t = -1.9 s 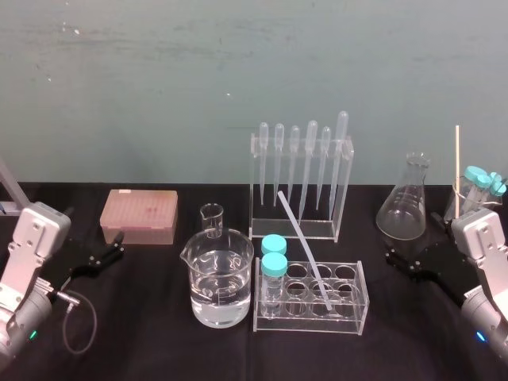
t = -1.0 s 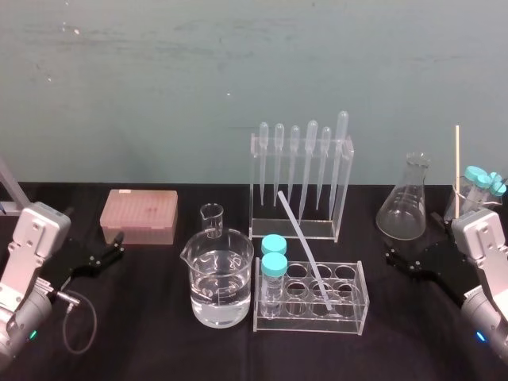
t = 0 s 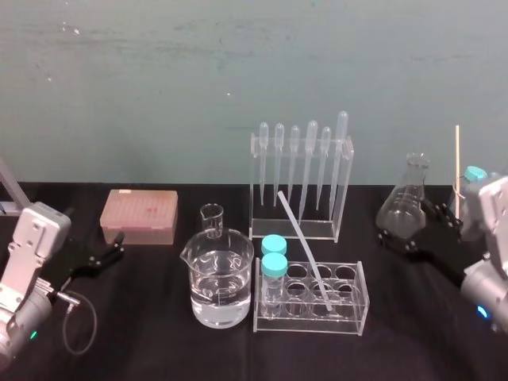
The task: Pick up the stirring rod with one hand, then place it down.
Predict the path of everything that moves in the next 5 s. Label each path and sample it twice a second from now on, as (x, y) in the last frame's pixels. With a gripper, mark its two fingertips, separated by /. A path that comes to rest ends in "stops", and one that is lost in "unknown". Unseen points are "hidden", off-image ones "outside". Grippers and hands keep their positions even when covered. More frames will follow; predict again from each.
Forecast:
translucent white stirring rod: (306, 250) (306, 250) (306, 250) (306, 250) (306, 250) (306, 250) (306, 247) (306, 232) (317, 212) (344, 161) (351, 148)
robot's right gripper: (374, 218)/(416, 199) (302, 204)/(333, 188) (268, 215)/(298, 194) (259, 219)/(288, 198) (257, 221)/(287, 199) (262, 216)/(281, 202) (271, 211)/(276, 207) (275, 192)/(278, 190) (294, 172)/(297, 169) (329, 102)/(332, 100) (338, 92)/(341, 89)

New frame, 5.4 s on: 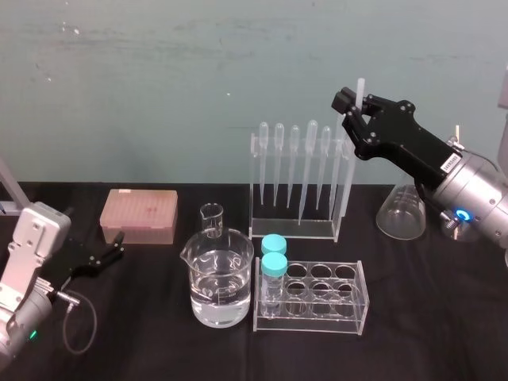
translucent white stirring rod: (352, 148) (351, 150) (349, 152) (349, 153) (349, 155) (347, 156) (341, 175) (330, 205) (323, 217) (319, 232) (317, 244)
robot's right gripper: (335, 96)/(338, 94) (333, 99)/(336, 97) (332, 100)/(335, 98) (332, 101)/(335, 99) (331, 104)/(334, 101) (330, 104)/(333, 102) (323, 120)/(326, 117) (310, 164)/(313, 161) (301, 172)/(304, 169) (295, 190)/(298, 188) (294, 203)/(297, 201)

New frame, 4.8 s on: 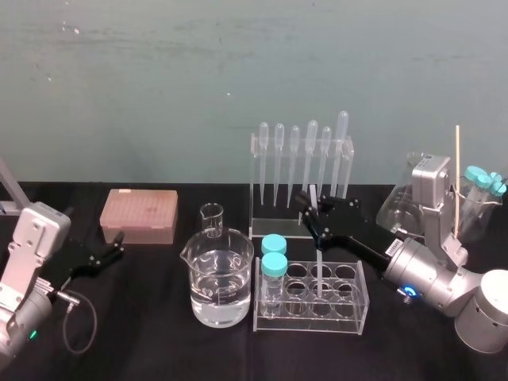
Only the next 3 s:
robot's right gripper: (294, 199)/(297, 197) (293, 207)/(296, 205) (291, 208)/(297, 203) (281, 212)/(301, 195) (276, 217)/(307, 191) (293, 220)/(326, 197) (378, 234)/(422, 224)

